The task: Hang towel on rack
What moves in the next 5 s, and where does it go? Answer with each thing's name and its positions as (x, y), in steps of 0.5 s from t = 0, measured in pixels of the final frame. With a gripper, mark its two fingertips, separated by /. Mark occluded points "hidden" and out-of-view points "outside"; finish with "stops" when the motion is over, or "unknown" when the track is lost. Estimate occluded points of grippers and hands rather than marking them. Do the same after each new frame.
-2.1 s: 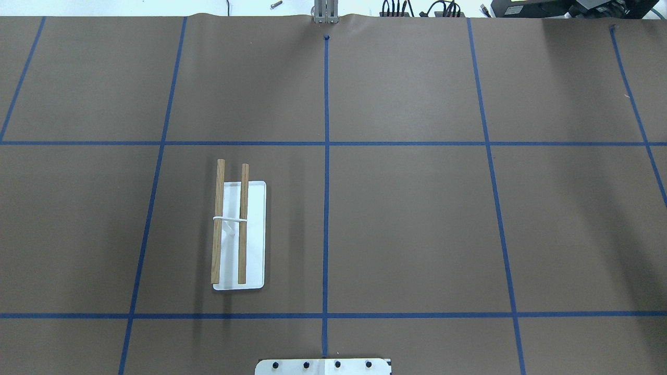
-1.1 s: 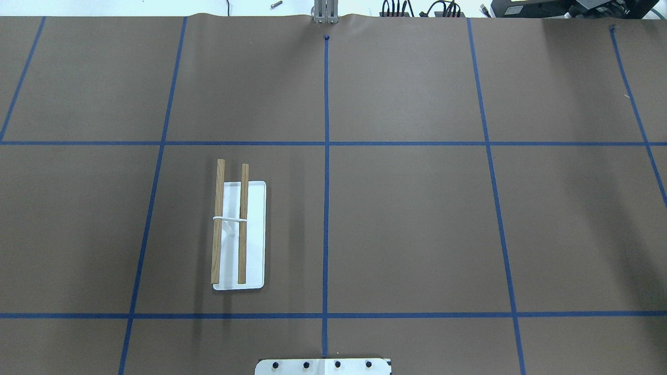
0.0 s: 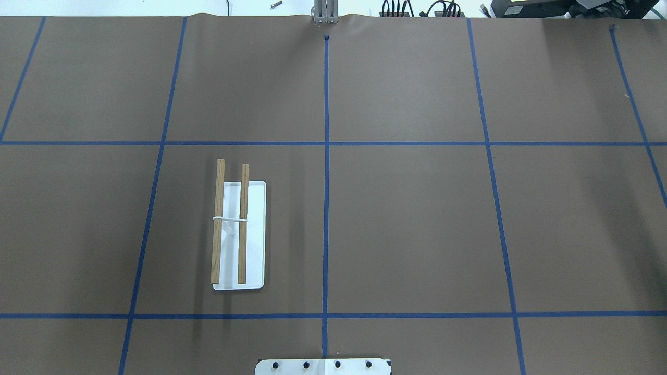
blue and grey towel: hidden hidden hidden hidden hidden hidden hidden (653, 124) (606, 125) (537, 123) (437, 116)
robot's left gripper: outside outside outside outside outside outside outside outside outside (30, 67)/(63, 57) (121, 90)/(153, 65)
robot's right gripper: outside outside outside outside outside outside outside outside (620, 92)/(621, 92) (524, 84)/(524, 84) (429, 77)/(430, 78)

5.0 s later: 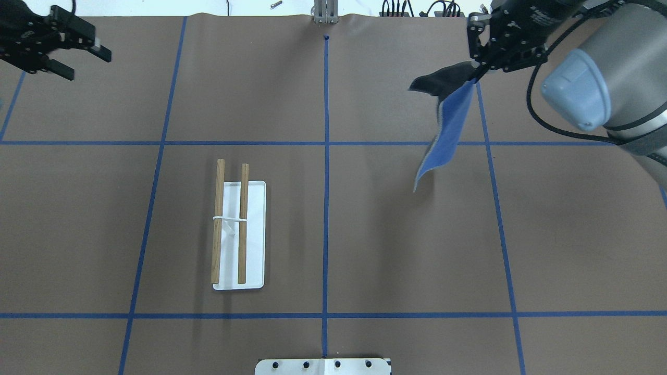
blue and grey towel: (445, 116) (341, 115) (303, 104) (299, 97) (301, 99) (286, 130) (270, 165) (260, 187) (249, 205) (233, 214) (220, 213)
robot's left gripper: (115, 87)/(147, 64) (205, 116)/(228, 73) (253, 118)/(265, 67) (263, 123)/(272, 73) (274, 113)/(277, 98) (276, 105)/(277, 104) (272, 110)/(272, 109) (256, 148)/(256, 147) (229, 197)/(229, 197) (199, 210)/(200, 209) (181, 212)/(181, 211)
robot's right gripper: (436, 77)/(437, 77) (354, 66)/(355, 67) (319, 53)/(320, 54) (314, 45)/(315, 46) (314, 44)/(314, 45) (313, 40)/(320, 51) (324, 33)/(358, 77) (343, 43)/(379, 88) (415, 71)/(455, 109) (443, 78)/(484, 111) (449, 82)/(491, 113)

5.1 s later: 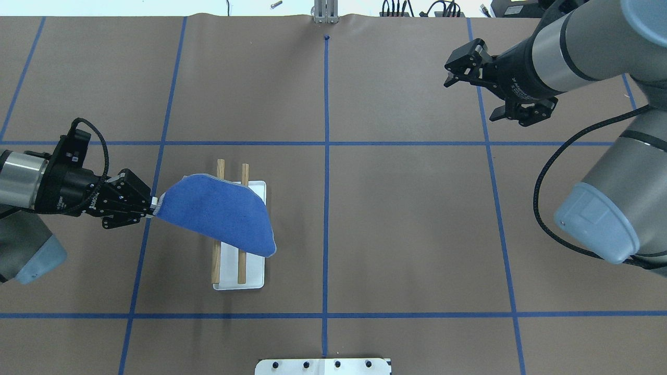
blue and grey towel: (218, 213) (217, 213) (224, 214) (237, 216) stops
robot's left gripper: (177, 212)/(177, 211) (165, 215)/(165, 215) (149, 228)/(160, 207) (137, 228)/(152, 200) (106, 174)/(116, 148) (40, 121)/(56, 104) outside outside outside outside outside
robot's right gripper: (449, 82)/(491, 113) (449, 83)/(491, 113) (449, 83)/(491, 113) (451, 81)/(492, 112) (469, 82)/(512, 110) (519, 86)/(565, 105) (609, 90)/(660, 102) outside outside outside outside

